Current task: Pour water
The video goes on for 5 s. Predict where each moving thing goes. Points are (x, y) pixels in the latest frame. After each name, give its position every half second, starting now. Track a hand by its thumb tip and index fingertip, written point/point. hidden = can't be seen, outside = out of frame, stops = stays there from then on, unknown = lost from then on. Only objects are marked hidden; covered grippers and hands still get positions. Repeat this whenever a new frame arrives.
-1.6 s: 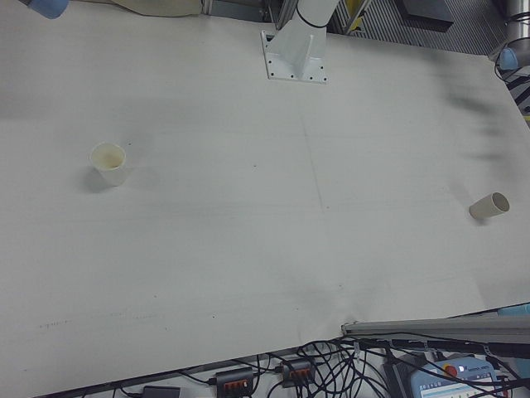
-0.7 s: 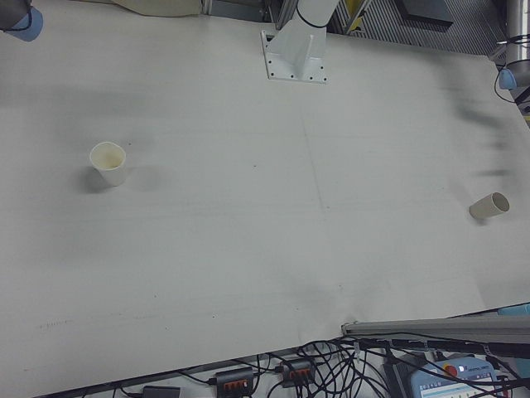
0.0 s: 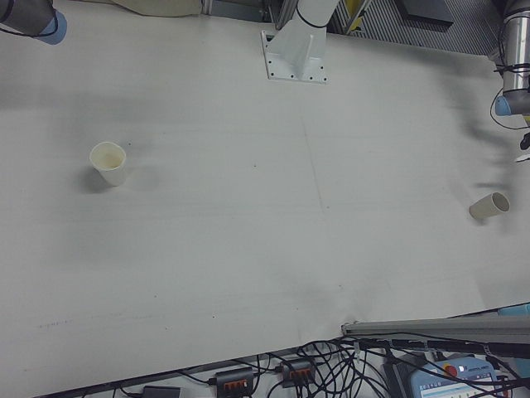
beige paper cup: (489, 206) (489, 206) (489, 206) (489, 206) (489, 208) (489, 207) (491, 206) (495, 205) (499, 204) (502, 203) (505, 201)
left robot hand: outside outside outside outside outside outside outside outside (60, 147)/(24, 209) (76, 135)/(43, 203) (94, 124)/(66, 196)
right robot hand: (515, 161)/(528, 203) (504, 168)/(527, 212) (494, 176)/(524, 220) (484, 184)/(518, 228) (476, 192)/(509, 235) (476, 197)/(497, 227) (479, 200)/(487, 215) (483, 198)/(493, 214) (488, 197)/(498, 213) (491, 195)/(501, 212) (494, 194)/(504, 210)

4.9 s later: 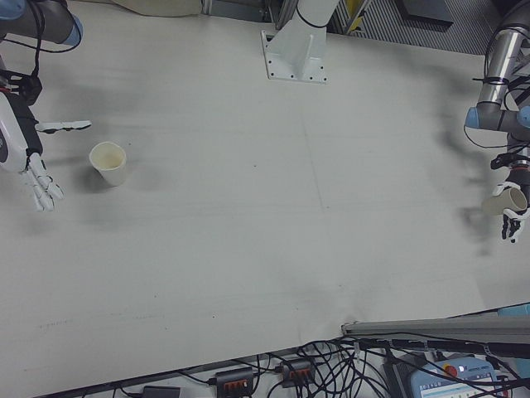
white paper cup: (109, 163) (115, 163) (120, 162) (126, 160) (134, 143) (142, 127) (172, 79) (210, 23) (246, 54) (282, 86) (312, 112)
beige paper cup: (504, 201) (506, 199) (508, 197) (510, 195) (513, 193) (515, 191) (508, 194) (497, 199) (457, 193) (417, 187) (382, 181)
left robot hand: (91, 124)/(62, 197) (108, 129)/(85, 196) (125, 135)/(107, 196) (140, 138)/(128, 193) (143, 122)/(137, 170) (146, 106)/(146, 147) (173, 58)/(181, 91) (209, 1)/(225, 25) (249, 33)/(266, 63) (288, 65)/(306, 101) (326, 96)/(345, 136)
right robot hand: (494, 194)/(503, 211) (496, 192)/(506, 209) (498, 191)/(508, 207) (500, 189)/(510, 205) (502, 187)/(513, 202) (504, 185)/(516, 200) (497, 187)/(508, 203) (485, 191)/(494, 206) (445, 183)/(452, 197) (406, 176)/(409, 188) (371, 169)/(372, 180)

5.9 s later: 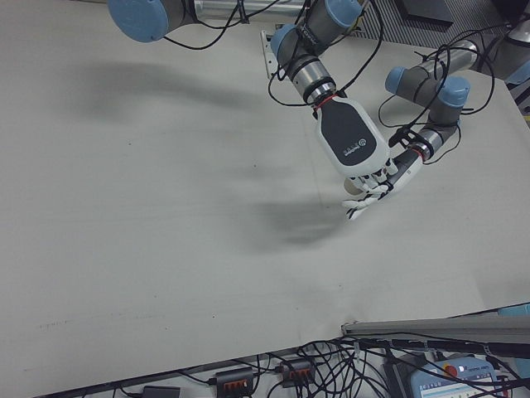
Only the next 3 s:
white paper cup: hidden hidden hidden hidden hidden (2, 250) (17, 252)
beige paper cup: (364, 178) (407, 186) (450, 193) (488, 200) (492, 199) stops
left robot hand: (379, 151)/(395, 172) outside outside outside outside (12, 217)/(0, 260) (16, 199)/(0, 261)
right robot hand: (356, 166)/(355, 179) (397, 174)/(400, 188) (438, 183)/(444, 196) (474, 191)/(484, 204) (479, 191)/(488, 204) (483, 191)/(492, 203) (483, 192)/(492, 204)

